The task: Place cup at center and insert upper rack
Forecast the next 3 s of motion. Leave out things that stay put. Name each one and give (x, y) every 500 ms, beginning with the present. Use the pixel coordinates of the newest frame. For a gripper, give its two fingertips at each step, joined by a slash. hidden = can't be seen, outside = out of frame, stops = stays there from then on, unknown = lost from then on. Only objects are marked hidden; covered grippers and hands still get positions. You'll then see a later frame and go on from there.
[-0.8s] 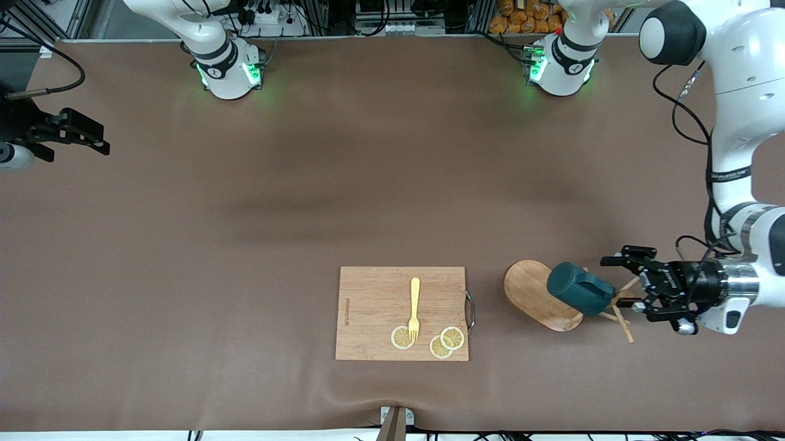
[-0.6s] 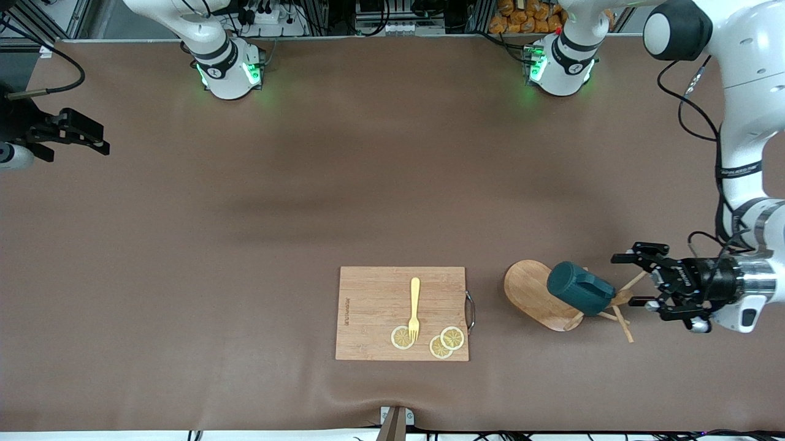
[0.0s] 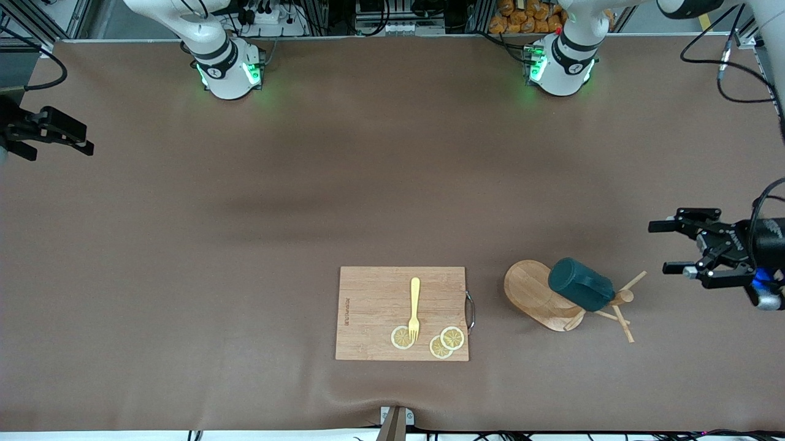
robot's left gripper: (663, 267)/(649, 228) (652, 241)/(656, 207) (648, 207)/(677, 183) (652, 188)/(695, 169) (664, 169)/(711, 161) (649, 153)/(700, 150) (653, 148)/(705, 149)

